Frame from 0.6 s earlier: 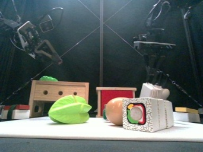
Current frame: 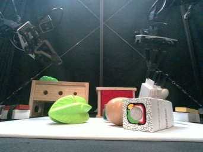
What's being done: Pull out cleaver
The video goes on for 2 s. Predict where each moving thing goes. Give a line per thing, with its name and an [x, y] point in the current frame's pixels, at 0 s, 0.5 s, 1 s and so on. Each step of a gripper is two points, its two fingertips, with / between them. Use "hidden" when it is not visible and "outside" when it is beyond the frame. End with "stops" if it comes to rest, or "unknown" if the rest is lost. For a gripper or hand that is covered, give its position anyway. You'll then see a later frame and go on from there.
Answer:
toy cleaver with white blade and black handle: [147, 87] [149, 80] [151, 74] [151, 68] [151, 64]
right gripper: [149, 70]/[153, 70] [151, 62]/[155, 63] [153, 55]/[156, 56] [155, 49]/[158, 50] [155, 45]/[159, 47]

